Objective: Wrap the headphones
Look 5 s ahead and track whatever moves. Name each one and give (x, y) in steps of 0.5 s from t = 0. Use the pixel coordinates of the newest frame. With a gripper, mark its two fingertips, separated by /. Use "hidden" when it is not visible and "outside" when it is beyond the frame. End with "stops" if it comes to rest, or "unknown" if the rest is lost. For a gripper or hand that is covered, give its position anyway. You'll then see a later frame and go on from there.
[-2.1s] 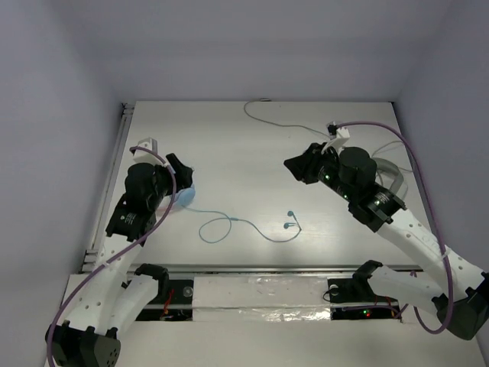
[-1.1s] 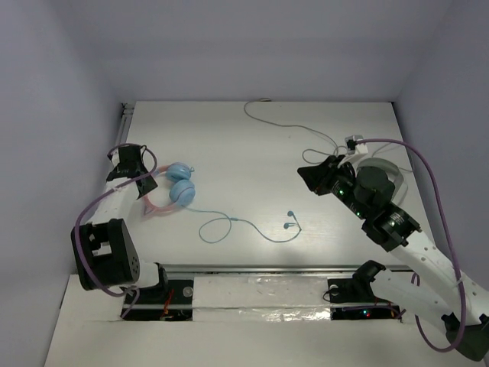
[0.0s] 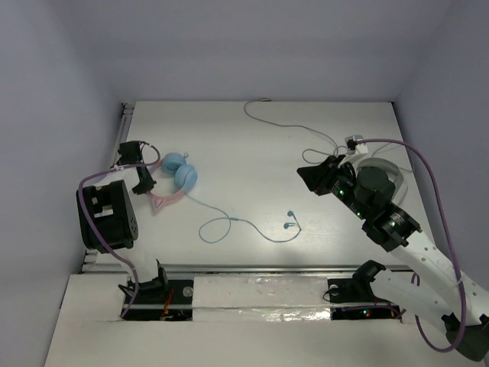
pink and blue cat-ear headphones: (171, 180) (196, 167) (211, 142) (217, 142) (218, 142) (216, 135) (210, 130) (212, 144) (225, 176) (237, 204) (247, 217)
thin blue earbud cable: (244, 225) (246, 220) (255, 202) (263, 195) (254, 197) (253, 197) (246, 205) (246, 214) (257, 223) (266, 228) (273, 216)
robot's left gripper: (146, 191)/(149, 190) (169, 176)/(173, 175) (186, 141)/(189, 140) (196, 142)/(198, 141) (197, 140)/(200, 140) (199, 137)/(201, 136) (195, 133)/(196, 131) (182, 156)/(186, 154) (204, 177)/(209, 177) (207, 187)/(211, 189) (221, 198)/(225, 200)
robot's right gripper: (299, 168)/(302, 167) (285, 174)/(285, 174) (262, 175)/(276, 168) (246, 175)/(260, 170) (239, 168)/(249, 163) (235, 168)/(235, 168) (221, 193)/(221, 193) (224, 221)/(224, 221) (241, 223)/(241, 223) (260, 217)/(260, 217) (275, 187)/(277, 185)

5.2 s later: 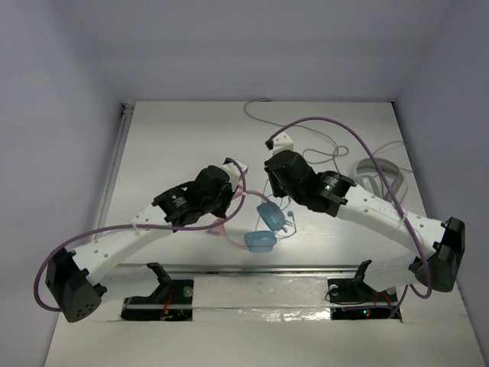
pink and blue cat-ear headphones: (251, 222) (255, 218) (257, 205) (257, 184) (257, 167) (259, 167) (259, 160) (242, 131) (226, 127) (229, 160) (239, 201)
thin blue earbud cable: (275, 212) (272, 211) (268, 201) (266, 186) (264, 173) (265, 173) (264, 171) (246, 173) (233, 185) (237, 196) (249, 205)
robot's left gripper: (226, 202)/(230, 204) (233, 202)/(236, 205) (229, 179)/(233, 181) (223, 154)/(227, 155) (227, 153)/(231, 155) (229, 153)/(232, 155) (230, 149)/(234, 150) (207, 120)/(211, 120) (188, 121)/(193, 121) (189, 146)/(193, 146) (210, 189)/(214, 191)
robot's right gripper: (272, 180)/(277, 178) (283, 170)/(287, 169) (277, 179)/(280, 179) (276, 186)/(278, 186) (263, 192)/(274, 191) (252, 189)/(262, 187) (249, 187)/(249, 187) (236, 228)/(236, 228) (235, 259)/(235, 259) (245, 249)/(245, 249) (269, 212)/(269, 212)

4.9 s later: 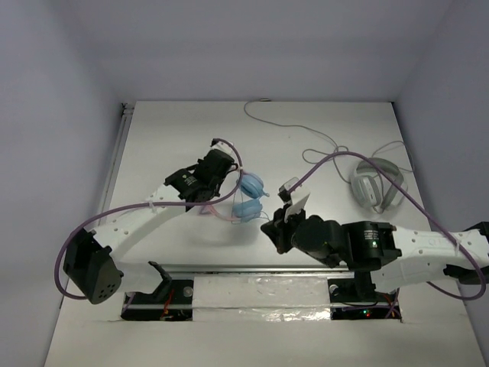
pink and blue cat-ear headphones: (237, 197) (246, 216) (249, 215) (254, 215) (259, 209) (268, 185) (271, 179) (275, 177) (274, 170) stops
thin blue earbud cable: (246, 205) (260, 203) (260, 207) (261, 210) (262, 209) (268, 187) (272, 181) (275, 178) (274, 172) stops
robot's left gripper: (206, 182)/(210, 183) (220, 197)/(224, 200) (221, 197)/(225, 199) (232, 201)/(236, 203) (235, 188)/(239, 190) (239, 165)/(243, 167) (241, 158)/(245, 160) (245, 157)/(249, 159) (242, 149)/(246, 151) stops
robot's right gripper: (261, 224)/(261, 224) (281, 192)/(281, 192) (288, 180)/(288, 180) (284, 181)/(284, 181) (276, 190)/(276, 190) (268, 188)/(270, 187) (268, 187)/(270, 186) (268, 186)/(271, 185) (274, 190)/(278, 189) (273, 189)/(281, 187) (272, 184)/(280, 182)

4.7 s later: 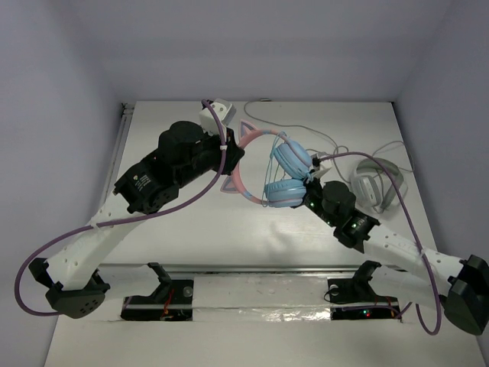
pink and blue cat-ear headphones: (272, 167) (272, 167) (273, 167) (280, 156) (281, 158) (274, 172) (270, 183) (271, 187) (265, 198) (262, 202) (261, 202)
thin blue earbud cable: (273, 170) (273, 170) (273, 170) (279, 165) (279, 167) (274, 176) (271, 184) (272, 187) (267, 198) (262, 202) (261, 203)
robot's left gripper: (240, 149)/(244, 151) (240, 149)/(244, 151) (240, 149)/(244, 151) (243, 142)/(247, 143) (252, 141)/(256, 141) (241, 175)/(244, 175) (244, 182)/(248, 182) (242, 182)/(246, 182) (235, 187)/(239, 188) (230, 185)/(245, 187) (206, 159)/(232, 158)
robot's right gripper: (271, 185)/(280, 182) (272, 181)/(281, 179) (272, 181)/(274, 180) (264, 194)/(264, 194) (269, 196)/(269, 196) (262, 195)/(263, 196) (254, 174)/(259, 179) (276, 167)/(276, 167) (309, 168)/(323, 173) (343, 167)/(361, 177) (351, 166)/(369, 176)

